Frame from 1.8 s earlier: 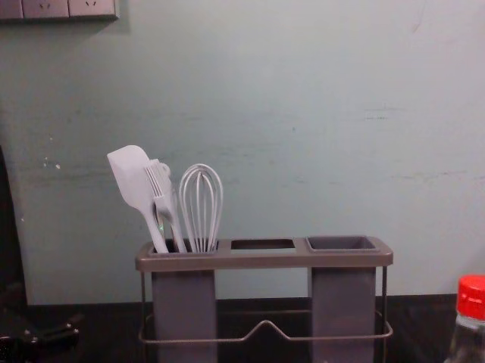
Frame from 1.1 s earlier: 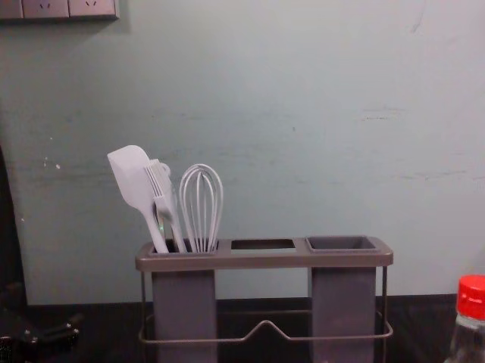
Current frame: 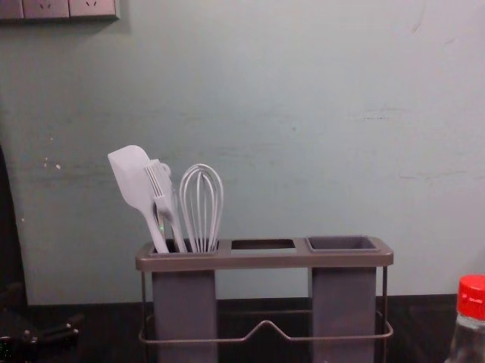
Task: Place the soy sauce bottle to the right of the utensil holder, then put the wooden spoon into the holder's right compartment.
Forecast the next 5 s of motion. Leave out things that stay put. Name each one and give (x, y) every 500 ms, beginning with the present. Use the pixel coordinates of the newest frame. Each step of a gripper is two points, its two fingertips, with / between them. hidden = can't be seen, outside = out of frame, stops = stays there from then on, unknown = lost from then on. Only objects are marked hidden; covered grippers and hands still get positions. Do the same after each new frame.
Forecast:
soy sauce bottle with red cap: (470, 333) (470, 333) (470, 333) (470, 333) (470, 333) (470, 333) (470, 331) (476, 329) (477, 319) (465, 307) (439, 303)
right gripper: outside outside outside outside (426, 310)/(475, 277) (430, 306)/(471, 280) (448, 293)/(477, 275) (473, 256)/(483, 244) (483, 224)/(483, 216) (459, 219)/(480, 212) (424, 224)/(449, 218)

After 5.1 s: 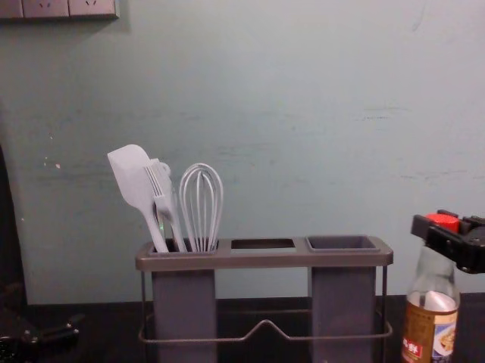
soy sauce bottle with red cap: (433, 302) (421, 305) (411, 307) stops
right gripper: (417, 225)/(442, 219) (405, 230)/(430, 224) (394, 232)/(422, 226) (396, 195)/(438, 189) (393, 165)/(449, 153) (354, 291)/(409, 256) (347, 355)/(397, 330) (346, 361)/(396, 340) (344, 361)/(394, 348) outside outside

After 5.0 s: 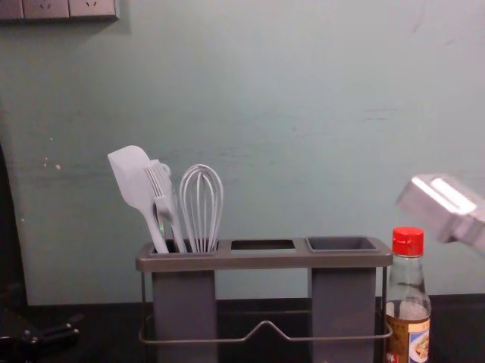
wooden spoon: hidden hidden hidden hidden hidden hidden hidden hidden (399, 271) (432, 217) (452, 185)
right gripper: outside outside outside outside outside outside outside outside (328, 230)/(383, 211) (366, 146)/(428, 134) (390, 96)/(455, 88)

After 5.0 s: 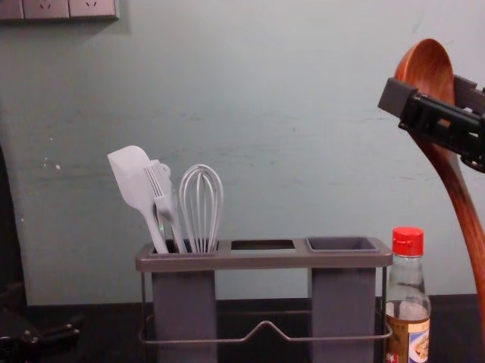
wooden spoon: (452, 185) (455, 181) (393, 150) (347, 123) (338, 148) (330, 174) (327, 201) (332, 225) (328, 248) (327, 257) (327, 257)
right gripper: (390, 96)/(455, 88) (392, 92)/(458, 86) (339, 79)/(396, 73) (299, 62)/(351, 54) (291, 90)/(341, 79) (282, 117)/(330, 103) (281, 145)/(328, 128) (291, 161)/(339, 145) (296, 145)/(348, 131) (346, 96)/(404, 86) (435, 92)/(467, 85)

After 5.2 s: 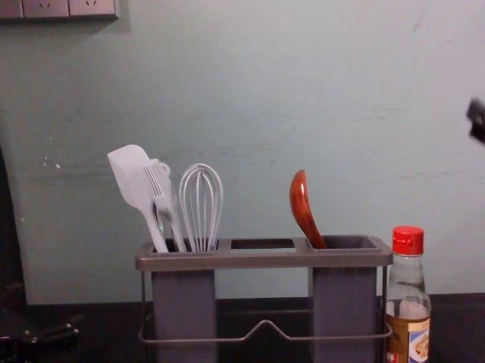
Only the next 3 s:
right gripper: (473, 108)/(483, 102) (472, 223)/(483, 219) (466, 267)/(483, 261) (466, 278)/(483, 272) stops

